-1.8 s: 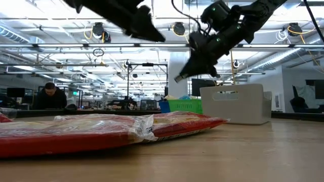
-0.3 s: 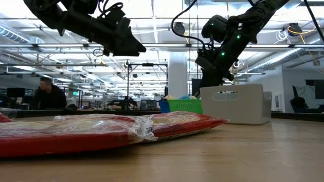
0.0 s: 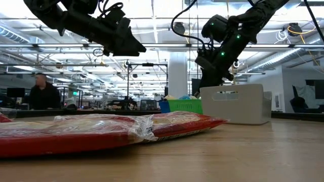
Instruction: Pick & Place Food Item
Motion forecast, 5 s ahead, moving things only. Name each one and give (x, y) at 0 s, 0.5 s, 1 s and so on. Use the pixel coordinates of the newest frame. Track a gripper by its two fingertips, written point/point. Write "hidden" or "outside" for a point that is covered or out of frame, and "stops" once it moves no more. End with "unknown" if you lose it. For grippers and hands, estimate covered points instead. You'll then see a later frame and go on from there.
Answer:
robot's left gripper: (139, 54)/(146, 50) (139, 54)/(146, 50) (139, 54)/(146, 50) (140, 52)/(146, 48) (141, 51)/(148, 44) (135, 61)/(137, 52) (88, 95)/(91, 94) (79, 118)/(80, 122) (96, 113)/(100, 116) (109, 106)/(117, 108) (113, 109)/(126, 106)
robot's right gripper: (201, 89)/(203, 90) (199, 89)/(201, 90) (194, 82)/(198, 84) (185, 50)/(185, 54) (197, 26)/(193, 32) (216, 22)/(211, 29) (218, 15)/(213, 22) stops

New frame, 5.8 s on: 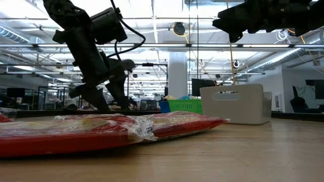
robot's left gripper: (111, 113)/(125, 107) (110, 120)/(125, 114) (108, 122)/(122, 119) (102, 125)/(117, 122) (98, 125)/(111, 124) (94, 123)/(107, 123) (108, 112)/(111, 116) (106, 113)/(116, 114) (103, 113)/(115, 115) (105, 113)/(115, 115) (104, 121)/(113, 124)

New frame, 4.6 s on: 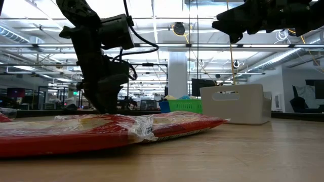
small silvery wrapped candy: hidden hidden hidden (153, 67) (171, 47) (171, 47) (172, 47) (172, 47) (172, 51) (173, 54) (173, 54)
robot's left gripper: (106, 114)/(115, 116) (105, 121)/(112, 123) (113, 117)/(114, 118) (153, 66)/(152, 69) (166, 47)/(166, 50) (166, 48)/(166, 51) (166, 48)/(166, 51) (166, 48)/(166, 50) (161, 31)/(161, 31) outside outside
robot's right gripper: (217, 17)/(212, 24) (217, 17)/(212, 24) (217, 17)/(212, 24) (204, 43)/(205, 47) (184, 43)/(186, 54) (167, 42)/(168, 55) (167, 44)/(168, 51) (168, 46)/(168, 50) (173, 49)/(173, 52) (173, 52)/(174, 55) (173, 52)/(174, 55)

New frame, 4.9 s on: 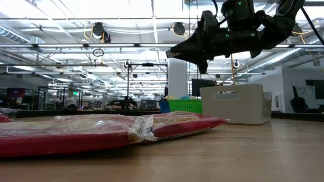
small silvery wrapped candy: (173, 54) (175, 54) hidden hidden hidden hidden hidden (197, 83) (195, 93) hidden hidden
robot's left gripper: outside outside (138, 16)/(135, 8) (136, 38)/(135, 32) (136, 41)/(136, 36) (136, 41)/(136, 36) (136, 41)/(136, 36) (137, 39)/(137, 34) (137, 38)/(137, 32) (134, 41)/(133, 35) (104, 88)/(101, 84)
robot's right gripper: (173, 52)/(173, 55) (175, 52)/(176, 55) (204, 11)/(201, 16) outside outside outside (193, 39)/(193, 42) (198, 85)/(200, 86) (194, 86)/(197, 89) (190, 56)/(192, 64) (198, 31)/(193, 40)

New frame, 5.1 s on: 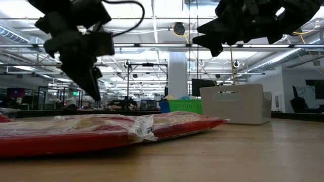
small black wrapped candy: hidden hidden hidden hidden (152, 58) (157, 53) (157, 53) (157, 53) (157, 52) (159, 53) (185, 74)
robot's left gripper: (100, 97)/(97, 95) (91, 123)/(89, 122) (93, 123)/(92, 124) (116, 95)/(115, 97) (152, 55)/(152, 57) (154, 54)/(153, 56) (153, 54)/(152, 57) (152, 55)/(152, 57) (152, 54)/(152, 57) (153, 51)/(153, 49) (142, 53)/(143, 47)
robot's right gripper: (198, 31)/(193, 40) (198, 31)/(193, 41) (198, 31)/(193, 41) (191, 42)/(189, 51) (172, 43)/(172, 54) (151, 46)/(152, 61) (151, 50)/(152, 58) (152, 50)/(152, 55) (153, 50)/(153, 54) (155, 49)/(154, 54) (182, 75)/(184, 76)

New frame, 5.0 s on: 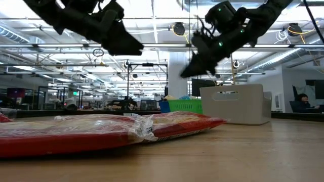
small black wrapped candy: (185, 74) (195, 90) hidden hidden hidden hidden hidden hidden hidden hidden hidden
small pale wrapped candy: hidden hidden hidden hidden hidden hidden hidden hidden (155, 80) (171, 52) (173, 47)
robot's left gripper: (142, 53)/(143, 47) (140, 55)/(142, 47) (139, 55)/(142, 48) (139, 56)/(142, 49) (129, 84)/(130, 84) (128, 114)/(130, 117) (130, 117)/(131, 119) (129, 118)/(129, 119) (150, 80)/(150, 83) (164, 54)/(165, 57) (167, 46)/(167, 49)
robot's right gripper: (182, 75)/(184, 76) (195, 89)/(197, 89) (194, 89)/(197, 89) (192, 88)/(198, 89) (192, 87)/(198, 88) (189, 85)/(194, 87) (188, 85)/(194, 87) (188, 85)/(193, 86) (178, 72)/(183, 78) (170, 45)/(171, 56) (169, 38)/(169, 50)

